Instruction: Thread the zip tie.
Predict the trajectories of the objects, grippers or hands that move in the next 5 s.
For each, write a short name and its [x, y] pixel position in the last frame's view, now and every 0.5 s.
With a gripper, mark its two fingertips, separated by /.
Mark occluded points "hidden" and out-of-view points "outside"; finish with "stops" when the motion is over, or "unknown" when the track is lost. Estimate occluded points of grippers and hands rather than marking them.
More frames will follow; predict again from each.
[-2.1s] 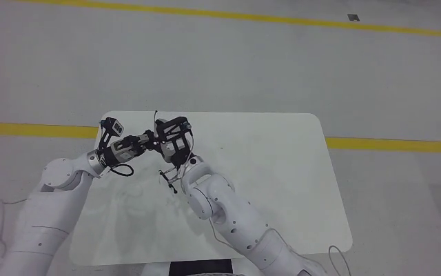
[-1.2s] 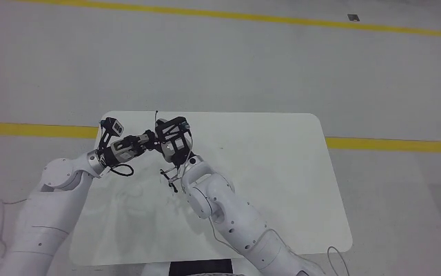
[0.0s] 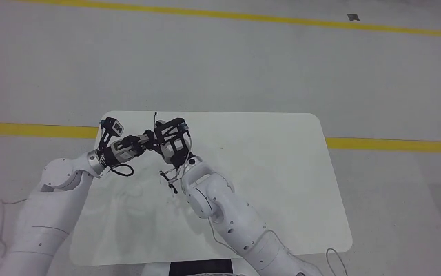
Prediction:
long black zip tie: [155, 127] [156, 130] [156, 132] [156, 133] [156, 134] [156, 136] [156, 136] [158, 137] [158, 136] [156, 133] [156, 131]
robot's right gripper: [156, 124]/[156, 124] [157, 127]/[157, 126] [158, 129]/[159, 129] [157, 132]/[158, 131] [145, 136]/[167, 125] [156, 127]/[157, 127] [157, 129]/[158, 128] [155, 130]/[180, 119] [146, 139]/[191, 116] [162, 154]/[200, 125] [163, 158]/[200, 128]

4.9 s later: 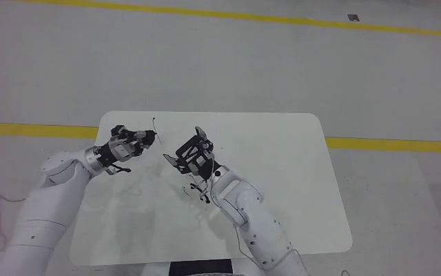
long black zip tie: [156, 132] [156, 128] [157, 128] [158, 128] [158, 128] [159, 129] [162, 132] [166, 134] stops
robot's right gripper: [163, 157]/[200, 127] [160, 160]/[196, 130] [159, 158]/[195, 129] [158, 150]/[180, 131] [163, 141]/[168, 136] [166, 138]/[166, 138] [170, 136]/[170, 136] [183, 132]/[184, 132] [187, 134]/[188, 133] [174, 153]/[191, 138] [157, 154]/[184, 129]

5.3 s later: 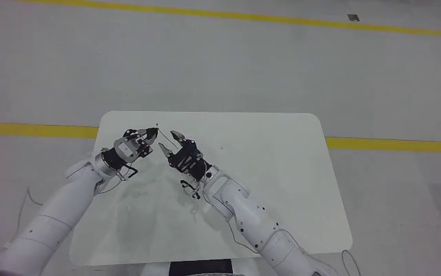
long black zip tie: [166, 137] [166, 137] [169, 137] [172, 136] [171, 137] [171, 137] [170, 139] [170, 148] stops
short black zip tie: [155, 130] [155, 130] [155, 130] [155, 130] [155, 130] [155, 130] [155, 132] [154, 141] stops
robot's left gripper: [157, 129]/[157, 129] [157, 129]/[157, 129] [157, 129]/[157, 129] [157, 129]/[157, 129] [157, 129]/[157, 129] [157, 129]/[157, 129] [156, 132]/[156, 131] [157, 140]/[157, 140] stops
robot's right gripper: [158, 144]/[173, 130] [163, 136]/[167, 133] [165, 136]/[165, 135] [173, 135]/[174, 135] [194, 132]/[194, 132] [199, 138]/[211, 131] [202, 145]/[236, 127] [216, 138]/[243, 128] [225, 132]/[253, 127] stops

